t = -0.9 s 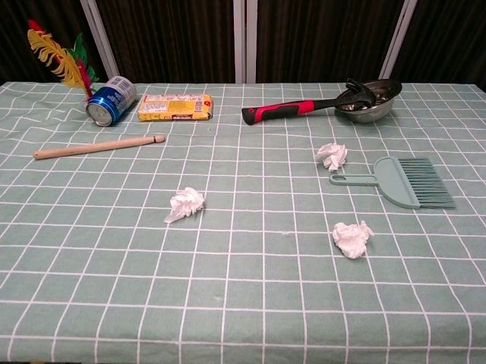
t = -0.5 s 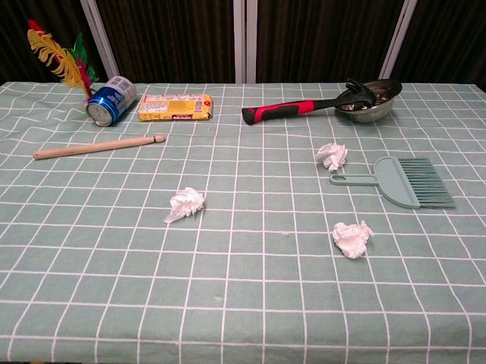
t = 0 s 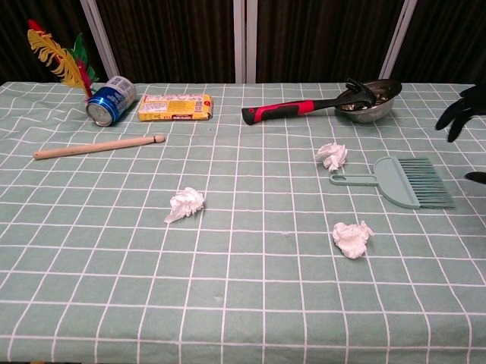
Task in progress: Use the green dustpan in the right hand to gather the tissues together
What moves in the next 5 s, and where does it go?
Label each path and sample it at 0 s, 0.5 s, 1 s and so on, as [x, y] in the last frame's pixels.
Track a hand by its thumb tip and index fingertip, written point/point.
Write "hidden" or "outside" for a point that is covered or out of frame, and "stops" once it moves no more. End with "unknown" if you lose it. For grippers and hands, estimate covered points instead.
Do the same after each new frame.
green hand brush: [399, 182] [399, 182] [399, 182] [401, 181] [407, 172] [382, 147] [311, 146] [240, 157] [235, 155] [377, 155] [375, 200]
crumpled white tissue: [331, 156] [331, 156] [331, 156] [331, 156] [331, 157] [330, 158] [314, 165] [253, 189] [219, 202] stops
right robot hand: [465, 176]/[450, 141] [368, 177]/[358, 159] [361, 187]/[352, 169] [361, 189]/[351, 171] [369, 173]/[359, 157] [351, 131]/[344, 119] [285, 127]/[278, 118] [212, 135]/[204, 124] [206, 132]/[198, 121] [352, 128]/[344, 118] [349, 173]/[344, 162]

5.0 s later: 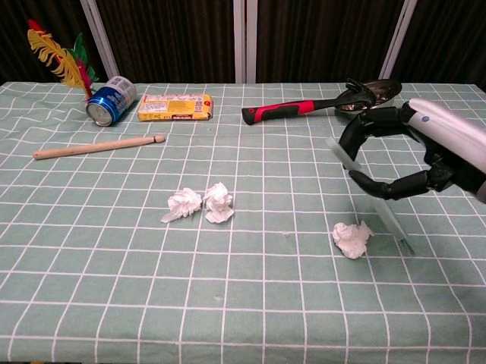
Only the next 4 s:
green hand brush: [375, 200] [314, 193] [256, 172] [259, 146] [263, 176] [233, 191] [208, 168] [292, 144] [370, 189]
crumpled white tissue: [218, 203] [218, 203] [218, 203] [218, 203] [218, 203] [215, 202] [205, 196] stops
crumpled white tissue: [352, 239] [317, 231] [281, 227] [273, 225] [271, 226] [241, 226] [210, 219] [206, 224] [206, 224]
right robot hand: [349, 173]/[344, 162] [283, 170]/[278, 151] [221, 153]/[218, 135] [223, 125]/[219, 106] [229, 154]/[223, 134] [196, 171]/[190, 151] [170, 150]/[164, 130] [263, 126]/[252, 107] [357, 167]/[333, 154]

